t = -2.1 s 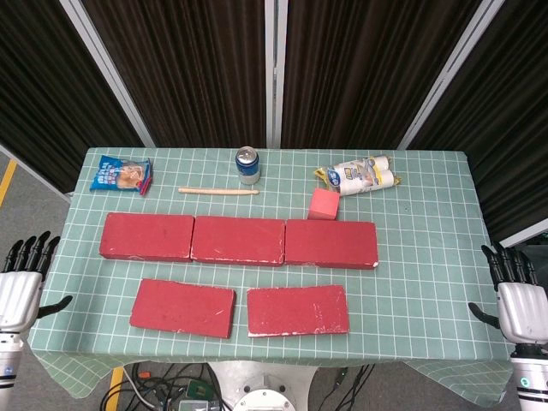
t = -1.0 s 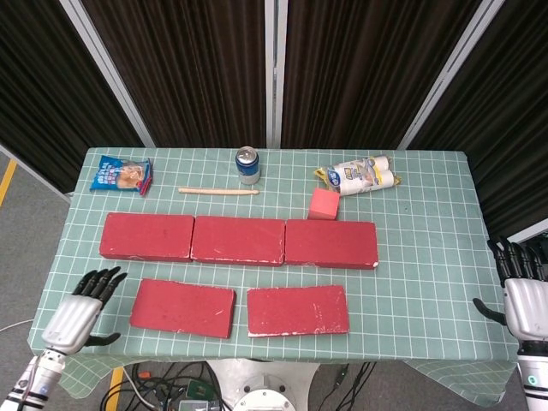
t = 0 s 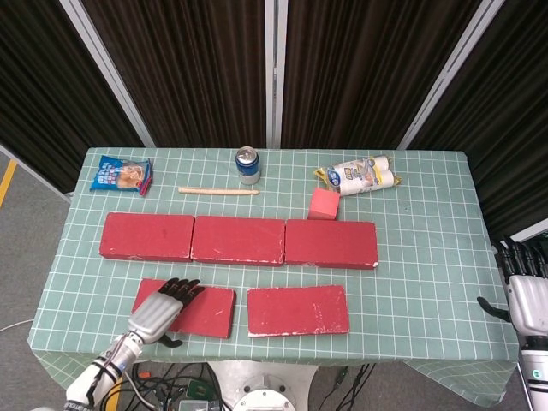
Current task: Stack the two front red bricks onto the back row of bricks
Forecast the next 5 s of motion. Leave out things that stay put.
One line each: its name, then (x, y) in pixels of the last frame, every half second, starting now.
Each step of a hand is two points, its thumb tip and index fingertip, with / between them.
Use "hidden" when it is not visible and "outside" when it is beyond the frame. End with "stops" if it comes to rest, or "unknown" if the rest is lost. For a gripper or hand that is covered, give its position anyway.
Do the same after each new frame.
red brick: (183, 308) (183, 308) (183, 307) (184, 302) (183, 268) (191, 240) (193, 235) (190, 235) stops
left hand: (182, 342)/(205, 288) (190, 338)/(211, 284) (194, 335)/(214, 281) (196, 329)/(216, 273) (197, 296)/(214, 239) (203, 265)/(219, 212) (204, 259)/(221, 209) (200, 258)/(219, 210) stops
right hand: (478, 298)/(496, 242) (479, 298)/(497, 242) (479, 299)/(497, 243) (482, 297)/(501, 241) (487, 293)/(508, 236) (492, 288)/(513, 229) (493, 287)/(517, 229) (499, 289)/(524, 230) (496, 289)/(521, 230) (495, 290)/(519, 232) (493, 291)/(517, 233)

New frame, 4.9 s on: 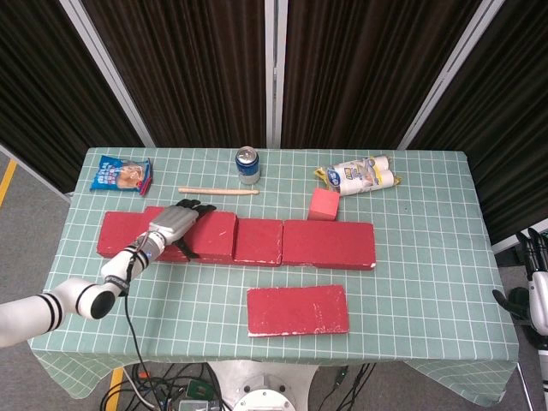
red brick with white chips: (298, 311) (298, 311) (298, 311) (298, 311) (298, 311) (298, 311) (298, 311) (297, 310) (295, 308) (296, 301) (299, 274)
left hand: (200, 257)/(216, 208) (198, 258)/(215, 207) (197, 259)/(217, 206) (169, 259)/(185, 200) (100, 289)/(96, 228) (75, 307)/(63, 246) (72, 312)/(61, 252) (70, 315)/(57, 255) (66, 314)/(49, 254) stops
right hand: (493, 291)/(517, 233) (493, 289)/(517, 232) (492, 289)/(515, 231) (479, 295)/(495, 235) (415, 332)/(401, 272) (358, 348)/(328, 294) (325, 339)/(296, 289) (314, 336)/(286, 285) (309, 333)/(283, 282) (309, 327)/(285, 273) (311, 301)/(290, 245)

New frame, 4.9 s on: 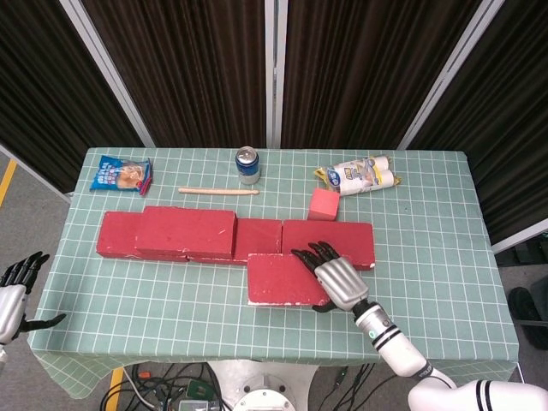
red brick with white chips: (300, 280) (294, 249) (287, 233) (283, 236) (283, 237) (282, 237) (280, 237) stops
right hand: (313, 307)/(291, 251) (306, 275)/(285, 222) (298, 258)/(279, 207) (294, 261)/(276, 211) (293, 262)/(275, 212) (291, 262)/(273, 212) (289, 262)/(272, 212) stops

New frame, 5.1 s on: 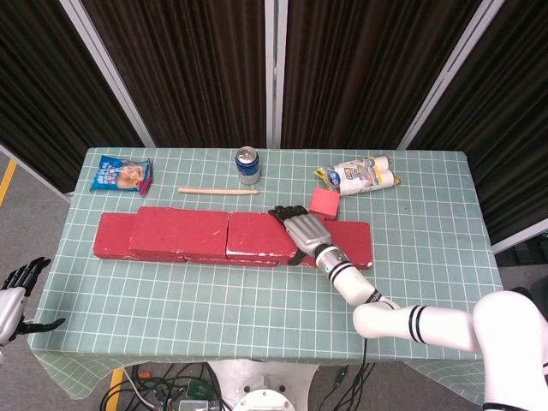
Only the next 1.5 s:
left hand: (65, 319)/(51, 259) (64, 317)/(49, 257) (63, 312)/(47, 251) (61, 309)/(46, 247)
right hand: (288, 263)/(268, 212) (301, 260)/(282, 206) (372, 262)/(359, 203) (451, 298)/(455, 235)

